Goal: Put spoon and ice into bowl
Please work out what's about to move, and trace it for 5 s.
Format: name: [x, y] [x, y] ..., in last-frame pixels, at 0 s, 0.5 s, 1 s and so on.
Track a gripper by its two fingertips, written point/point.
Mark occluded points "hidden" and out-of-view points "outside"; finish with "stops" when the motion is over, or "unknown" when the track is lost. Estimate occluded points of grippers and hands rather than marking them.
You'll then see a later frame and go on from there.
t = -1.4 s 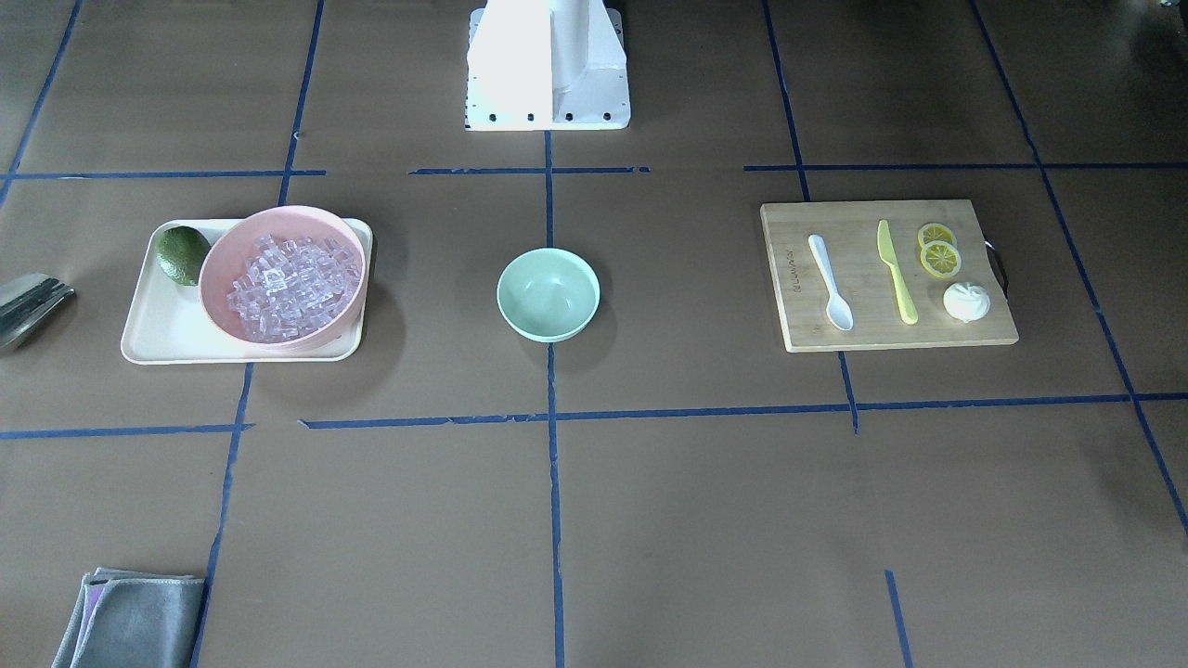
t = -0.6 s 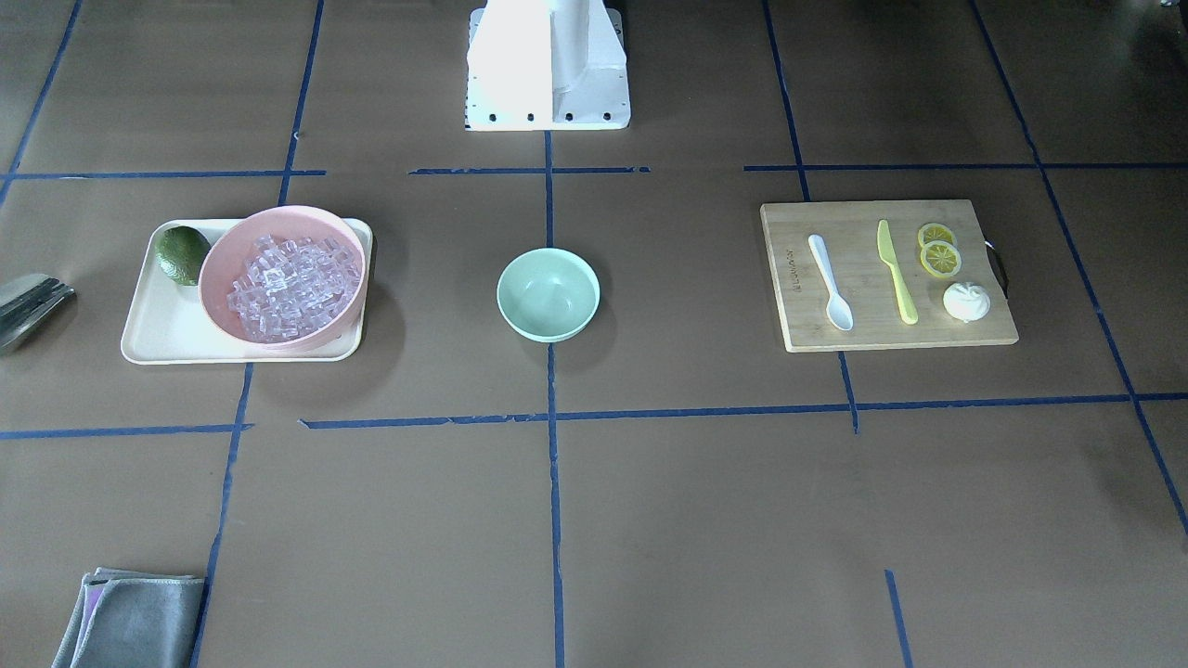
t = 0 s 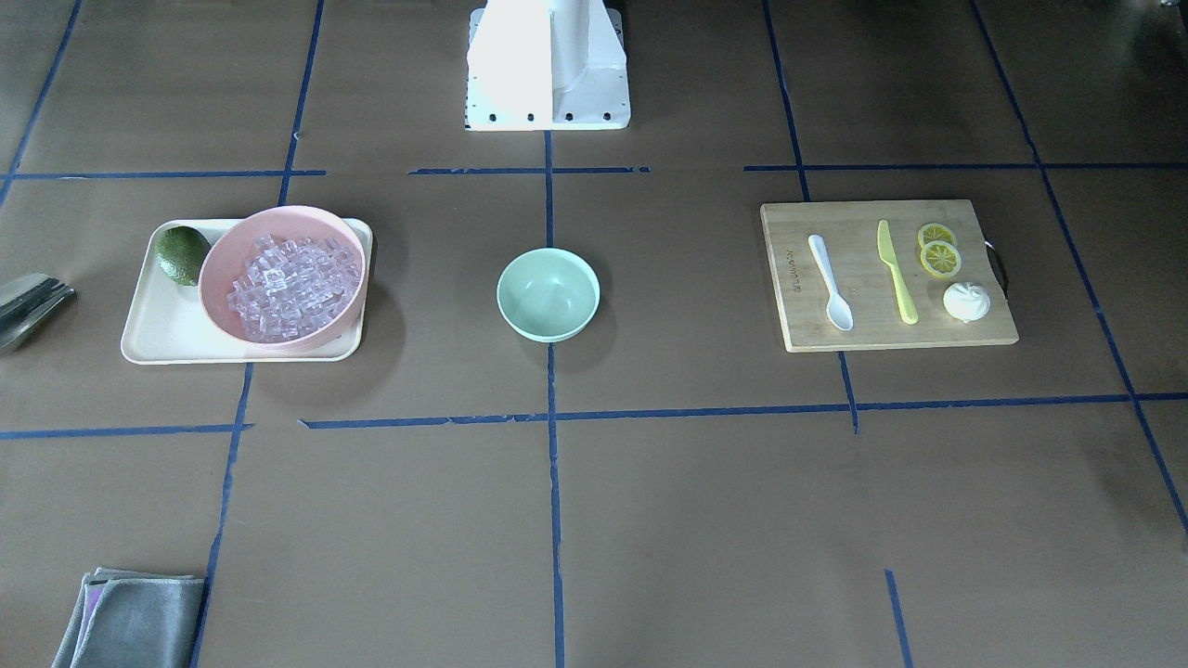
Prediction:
robot's left gripper: outside outside [1146, 230]/[1085, 223] [1002, 257]/[942, 257] [886, 261]/[827, 267] [864, 264]/[809, 269] [858, 270]/[805, 275] [854, 274]/[802, 279] [846, 278]/[805, 282] [833, 280]/[815, 282] [822, 278]/[812, 278]

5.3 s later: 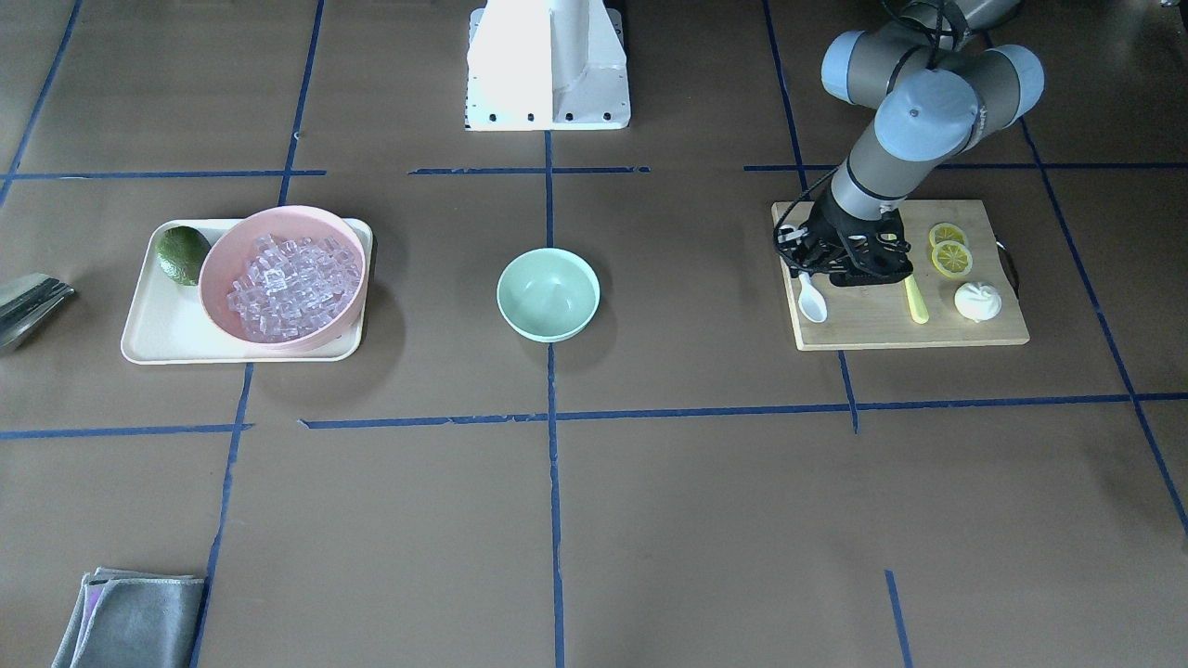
white plastic spoon: [804, 276] [668, 265] [568, 260] [556, 276] [544, 291] stops
robot's left gripper: [791, 272]/[781, 273] [653, 252]/[642, 252] [557, 250]/[546, 251] [550, 258]/[534, 260] [569, 249]/[512, 251] [617, 228]/[554, 226] [636, 223]/[574, 221] stops
robot's right gripper: outside outside outside outside outside [98, 235]/[42, 237] [242, 256]/[179, 260] [315, 256]/[249, 261] [323, 267]/[258, 269] [317, 277]/[253, 277] [309, 279]/[259, 279]

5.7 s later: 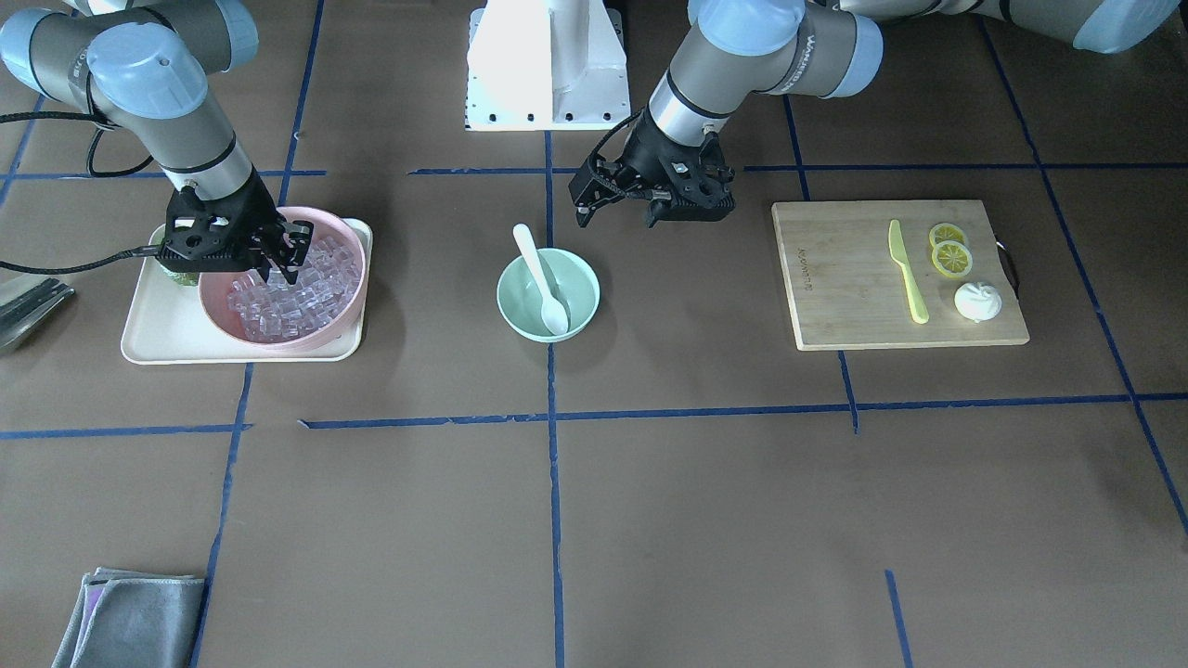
clear ice cube: [278, 276] [373, 263] [466, 274] [526, 285] [536, 291] [536, 296] stops
robot's left gripper: [642, 221]/[581, 220] [662, 207]/[601, 204] [683, 200]/[622, 196] [686, 202]/[625, 199] [693, 205]/[632, 203] [747, 208]/[687, 206] [868, 218]/[805, 209] [1017, 217]/[951, 197] outside/[1124, 209] outside/[1186, 211] outside
robot's right gripper: [300, 275]/[281, 275] [389, 265]/[371, 265] [505, 276]/[487, 275] [551, 295]/[532, 294] [568, 289]/[512, 286] [422, 275]/[360, 269] [199, 239]/[136, 239] [28, 203]/outside outside outside outside

